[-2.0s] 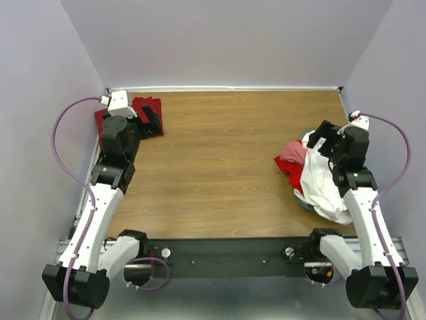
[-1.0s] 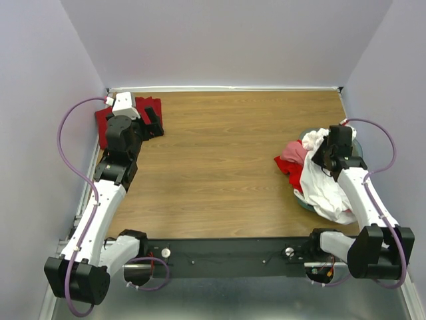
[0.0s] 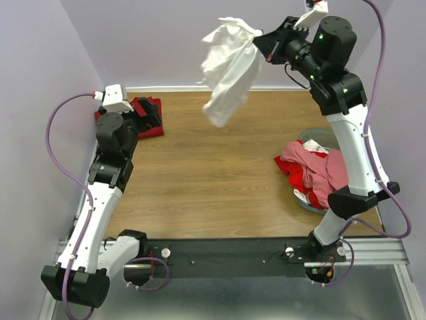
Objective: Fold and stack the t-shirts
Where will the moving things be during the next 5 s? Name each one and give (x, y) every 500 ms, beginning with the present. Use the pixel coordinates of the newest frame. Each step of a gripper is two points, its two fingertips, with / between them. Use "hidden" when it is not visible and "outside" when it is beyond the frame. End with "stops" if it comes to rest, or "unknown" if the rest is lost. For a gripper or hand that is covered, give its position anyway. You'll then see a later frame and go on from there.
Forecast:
white t-shirt: (231, 67) (226, 122) (221, 171) (221, 171) (221, 171) (221, 171) (219, 167) (213, 160) (207, 160) stops
robot's left gripper: (132, 109)/(155, 104) (130, 113)/(154, 107) (152, 143)/(172, 138) (163, 160)/(181, 155) (170, 164)/(186, 159) (178, 165)/(190, 161) (189, 155)/(190, 155) (167, 131)/(167, 131) (134, 143)/(143, 139) (171, 147)/(187, 145) (225, 171)/(235, 174)
robot's right gripper: (256, 39)/(256, 39) (240, 119)/(260, 122) (240, 145)/(259, 147) (269, 155)/(289, 160) (261, 149)/(279, 153) (245, 161)/(263, 165) (247, 167)/(247, 167) (259, 131)/(259, 131) (257, 125)/(263, 126) (251, 147)/(269, 149) (260, 155)/(277, 159)

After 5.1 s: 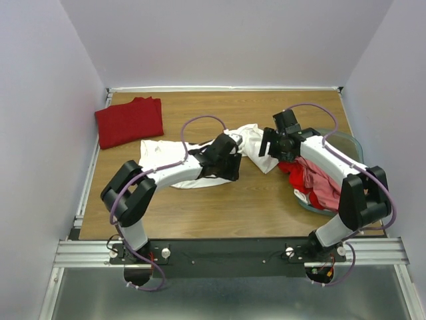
white t-shirt: (206, 157) (206, 157) (206, 157) (206, 157) (206, 157) (205, 156) (201, 156) (195, 154) stops
robot's left gripper: (229, 174)/(238, 177) (228, 177)/(237, 180) (227, 176)/(236, 179) (226, 176)/(235, 179) (225, 174)/(234, 178) (228, 173)/(228, 173) (199, 155)/(199, 155) (149, 130)/(149, 130) (149, 138)/(149, 138) stops
robot's right gripper: (261, 155)/(278, 160) (263, 155)/(281, 161) (264, 156)/(282, 162) (265, 156)/(282, 162) (265, 156)/(283, 162) (266, 157)/(283, 164) (263, 159)/(280, 164) (255, 156)/(271, 160) (250, 136)/(262, 140) (252, 144)/(259, 146) (260, 143)/(260, 143)

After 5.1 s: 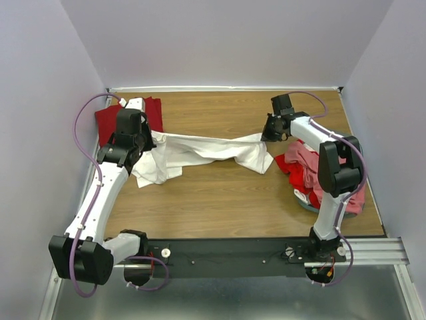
white t-shirt: (195, 154) (206, 145) (207, 146) (204, 134) (199, 125) (194, 129) (208, 145) (204, 113) (191, 98) (199, 139) (209, 156)
robot's left gripper: (150, 139)/(150, 139) (147, 138)/(147, 138) (156, 146)/(156, 146) (150, 97)/(150, 97) (94, 42)/(94, 42) (1, 51)/(1, 51) (112, 23)/(112, 23) (116, 26)/(116, 26) (56, 57)/(56, 57) (83, 28)/(83, 28) (139, 39)/(162, 43)
robot's right gripper: (262, 140)/(262, 140) (280, 112)/(280, 112) (289, 118)/(289, 118) (293, 98)/(293, 98) (322, 57)/(322, 57) (357, 52)/(357, 52) (322, 62)/(322, 62) (321, 57)/(321, 57) (351, 58)/(351, 58) (334, 57)/(334, 57) (274, 83)/(288, 89)

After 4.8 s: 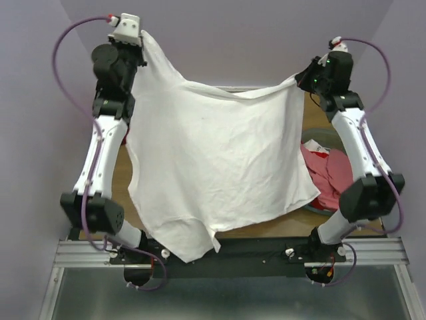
white t-shirt: (211, 156) (208, 156) (208, 156) (208, 156) (208, 155) (209, 152) (212, 143) stops
robot's left gripper: (137, 34)/(137, 34) (143, 55)/(165, 57) (150, 123)/(171, 120) (161, 149)/(178, 144) (170, 157)/(186, 152) (174, 150)/(191, 146) (171, 139)/(188, 134) (167, 138)/(186, 134) (168, 185)/(187, 176) (167, 205)/(180, 190) (170, 208)/(180, 195)
robot's right gripper: (298, 76)/(298, 76) (269, 85)/(286, 92) (230, 123)/(247, 125) (233, 148)/(251, 151) (237, 151)/(255, 154) (238, 145)/(256, 149) (241, 134)/(258, 140) (238, 133)/(255, 138) (247, 133)/(265, 139) (250, 136)/(267, 143) (250, 140)/(268, 146)

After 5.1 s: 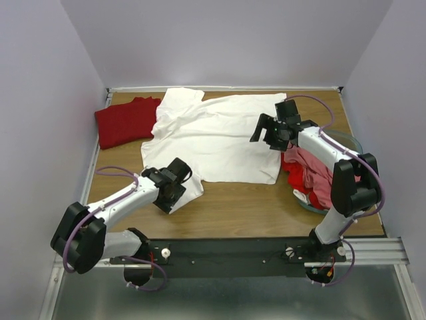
white t-shirt: (212, 142) (212, 142) (212, 142) (213, 141) (215, 139) (215, 139) (215, 139) (216, 139) (217, 139) (219, 139) (221, 142)
translucent blue-grey basket: (329, 173) (329, 173) (329, 173) (329, 173) (329, 173) (329, 173) (329, 173) (329, 173) (333, 173) (339, 173) (340, 175)
pink t-shirt: (328, 177) (328, 177) (328, 177) (328, 177) (328, 177) (328, 177) (328, 177) (328, 177) (333, 178) (339, 179) (340, 180)
crumpled bright red t-shirt: (303, 175) (303, 175) (303, 175) (303, 175) (303, 175) (303, 175) (303, 175) (304, 177) (310, 180) (315, 181) (318, 183)
robot's left gripper: (171, 207)/(180, 196) (173, 211)/(181, 200) (178, 207)/(179, 207) (178, 195)/(178, 195) (171, 184)/(171, 184) (173, 180)/(173, 180) (172, 181)/(172, 181) (172, 182)/(172, 182) (174, 178)/(174, 178) (172, 171)/(172, 171) (171, 170)/(171, 170)
robot's right gripper: (252, 140)/(269, 147) (253, 140)/(270, 147) (254, 141)/(272, 149) (257, 147)/(274, 154) (253, 159)/(268, 161) (262, 167)/(270, 167) (271, 171)/(271, 171) (284, 173)/(284, 173) (296, 171)/(296, 171) (303, 171)/(303, 171) (303, 178)/(303, 178)

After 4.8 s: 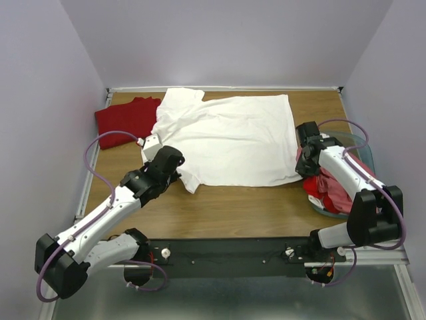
robot's left gripper: (173, 170)/(173, 170) (167, 170)/(167, 170) (171, 161)/(171, 161) (173, 135)/(173, 135) (177, 124)/(177, 124) (175, 119)/(175, 119) (170, 120)/(170, 120) (169, 119)/(172, 120) (131, 146)/(145, 141) (137, 163)/(148, 157) (141, 163)/(150, 158)
robot's right gripper: (304, 176)/(304, 176) (301, 185)/(301, 185) (297, 177)/(297, 177) (294, 163)/(294, 163) (298, 158)/(298, 158) (300, 152)/(300, 152) (300, 150)/(300, 150) (301, 148)/(302, 148) (290, 136)/(307, 143) (278, 153)/(295, 159) (281, 159)/(299, 166)

